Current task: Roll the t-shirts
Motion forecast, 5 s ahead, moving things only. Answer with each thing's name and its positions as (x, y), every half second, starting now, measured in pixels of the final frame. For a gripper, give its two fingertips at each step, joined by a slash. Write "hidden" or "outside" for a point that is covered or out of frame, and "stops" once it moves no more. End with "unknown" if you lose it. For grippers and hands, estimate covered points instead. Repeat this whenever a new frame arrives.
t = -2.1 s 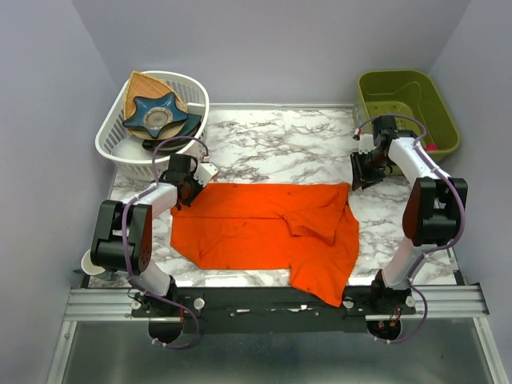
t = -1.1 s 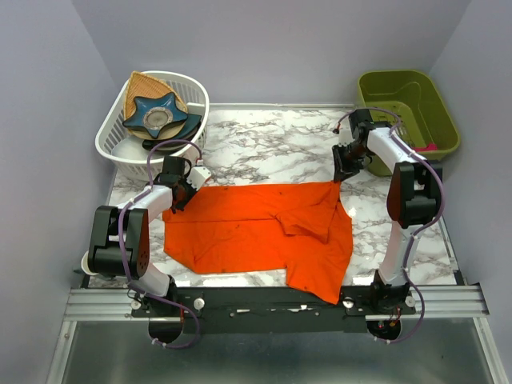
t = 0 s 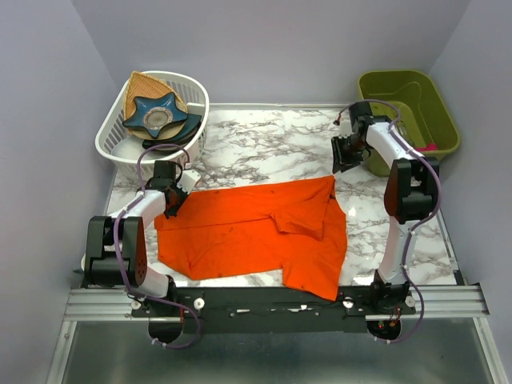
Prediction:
orange t-shirt: (261, 231) (261, 230) (266, 224) (270, 215) stops
robot's left gripper: (171, 208)/(172, 208) (173, 208)/(174, 209) (173, 209)/(175, 210) (178, 201)/(180, 203) (206, 200)/(209, 203) (248, 210)/(251, 213) (284, 195)/(290, 199) (275, 208)/(282, 213) (252, 218)/(259, 223) stops
robot's right gripper: (333, 172)/(340, 171) (323, 184)/(323, 184) (326, 164)/(326, 164) (328, 151)/(328, 151) (313, 173)/(316, 168) (315, 190)/(316, 188) (323, 175)/(324, 173) (324, 192)/(328, 185) (330, 217)/(334, 210) (325, 217)/(329, 211) (327, 212)/(327, 212)

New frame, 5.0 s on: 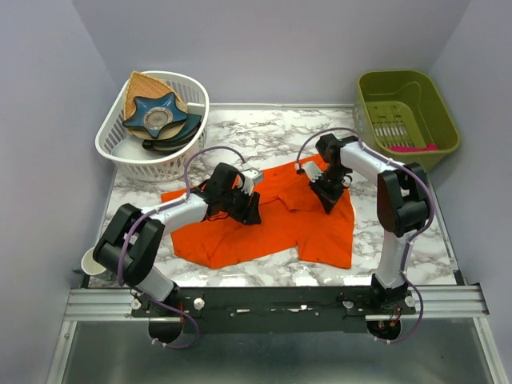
robot's left gripper: (253, 216)/(261, 221) (272, 207)/(281, 210) (293, 206)/(302, 209) (289, 209)/(299, 213) (285, 206)/(295, 212) (283, 201)/(293, 205) (286, 208)/(294, 210) (293, 209)/(293, 209) (293, 211)/(293, 211) (290, 214)/(290, 214) (284, 214)/(290, 217)

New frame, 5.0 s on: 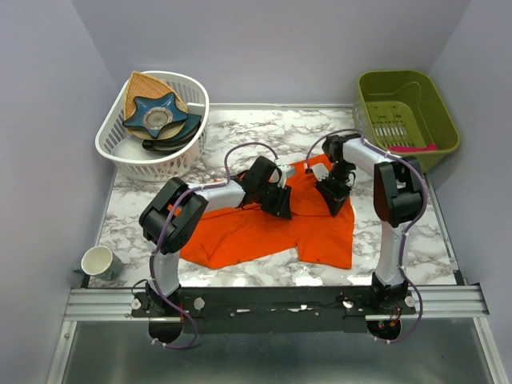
robot's left gripper: (284, 214)/(290, 217) (268, 191)/(274, 193) (292, 203)/(296, 203) (298, 210)/(302, 210) (292, 211)/(297, 212) (286, 210)/(291, 210) (249, 190)/(255, 195) (233, 201)/(240, 207) (213, 197)/(221, 201) stops
robot's right gripper: (333, 215)/(335, 214) (333, 196)/(337, 193) (325, 194)/(327, 193) (320, 200)/(322, 198) (325, 201)/(327, 200) (327, 201)/(329, 200) (347, 213)/(349, 204) (348, 253)/(343, 246) (356, 273)/(350, 266) (353, 269)/(348, 262) (351, 268)/(347, 262)

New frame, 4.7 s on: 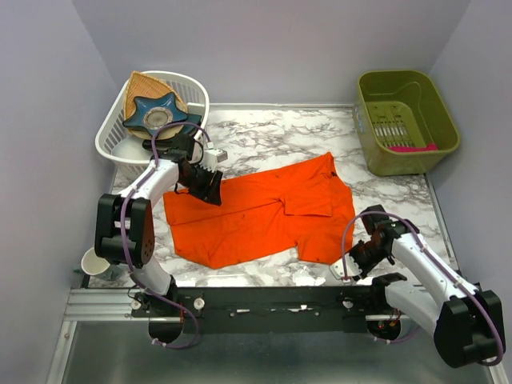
orange t-shirt: (270, 215) (270, 215) (269, 215) (269, 214) (269, 214) (269, 214) (269, 214) (270, 210) (264, 209) (260, 208) (258, 206)
robot's left gripper: (213, 199)/(220, 203) (213, 201)/(221, 205) (211, 211)/(218, 217) (199, 229)/(205, 236) (197, 241)/(203, 247) (200, 243)/(202, 246) (203, 248)/(203, 248) (184, 234)/(184, 234) (175, 250)/(175, 250) (169, 252)/(169, 252) (170, 256)/(170, 256)
robot's right gripper: (352, 268)/(347, 261) (349, 266)/(348, 264) (346, 246)/(346, 246) (346, 247)/(346, 247) (344, 247)/(344, 247) (344, 246)/(344, 246) (343, 245)/(343, 245) (344, 237)/(344, 237) (349, 228)/(349, 228) (352, 209)/(352, 209) (341, 186)/(341, 186)

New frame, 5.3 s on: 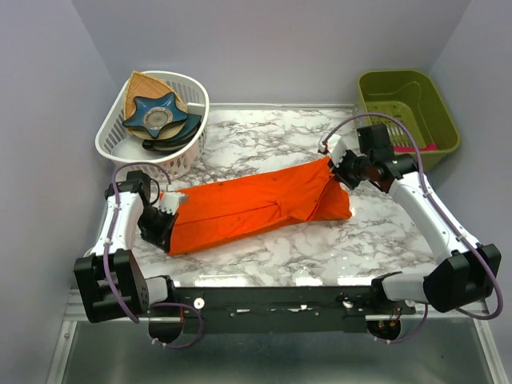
robot's left gripper: (169, 250)/(169, 250) (166, 233)/(166, 233) (166, 224)/(166, 224) (166, 223)/(166, 223) (166, 219)/(166, 219) (155, 216)/(177, 221) (154, 209)/(177, 218) (172, 214)/(190, 226) (184, 229)/(184, 229) (179, 232)/(179, 232) (175, 228)/(175, 228)
robot's right gripper: (336, 178)/(336, 178) (329, 169)/(329, 169) (329, 170)/(329, 170) (328, 171)/(328, 171) (329, 168)/(329, 168) (328, 169)/(328, 169) (328, 166)/(328, 166) (330, 164)/(338, 155) (340, 209)/(344, 203) (342, 217)/(344, 211) (346, 204)/(349, 197)

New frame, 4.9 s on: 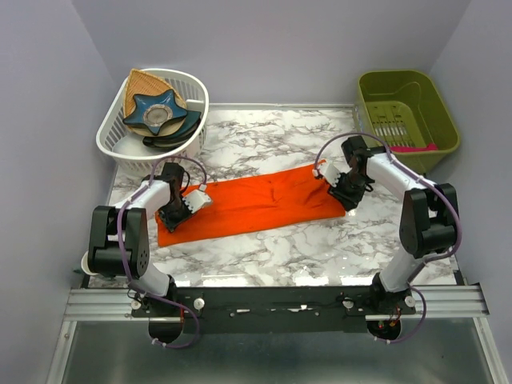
robot's left gripper: (172, 230)/(172, 230) (182, 223)/(182, 223) (181, 225)/(181, 226) (186, 223)/(186, 223) (185, 228)/(185, 228) (185, 230)/(185, 230) (185, 230)/(185, 230) (185, 230)/(185, 230) (185, 230)/(185, 230) (184, 230)/(184, 230) (185, 237)/(185, 237)
robot's right gripper: (346, 210)/(348, 204) (341, 207)/(344, 202) (343, 202)/(346, 197) (325, 175)/(328, 170) (312, 177)/(315, 172) (312, 179)/(315, 176) (311, 177)/(311, 177) (309, 170)/(309, 170) (306, 167)/(308, 165) (311, 161)/(313, 159) (310, 184)/(310, 184)

